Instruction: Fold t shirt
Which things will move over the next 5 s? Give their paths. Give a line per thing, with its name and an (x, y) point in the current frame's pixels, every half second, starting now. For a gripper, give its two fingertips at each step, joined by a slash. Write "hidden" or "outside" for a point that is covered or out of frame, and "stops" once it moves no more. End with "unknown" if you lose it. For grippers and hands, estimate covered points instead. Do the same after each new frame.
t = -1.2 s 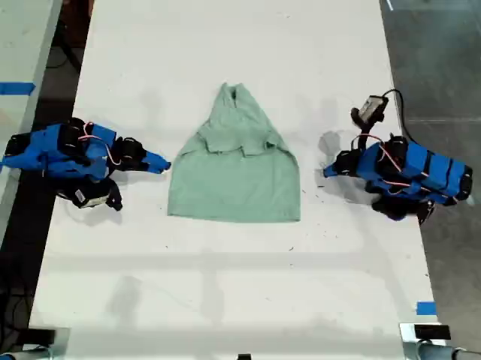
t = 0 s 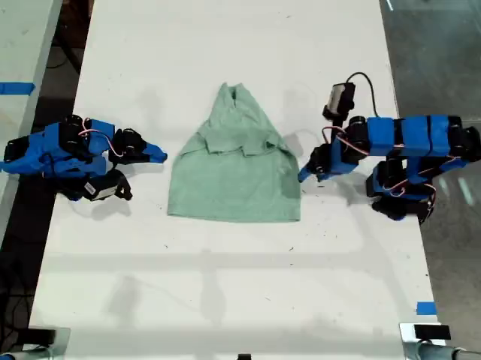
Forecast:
robot's right gripper: (312, 176)/(324, 178) (300, 189)/(313, 191) (300, 189)/(302, 189) (295, 180)/(298, 180) (261, 179)/(263, 179) (251, 187)/(266, 183) (283, 165)/(290, 165) (320, 183)/(322, 183) stops

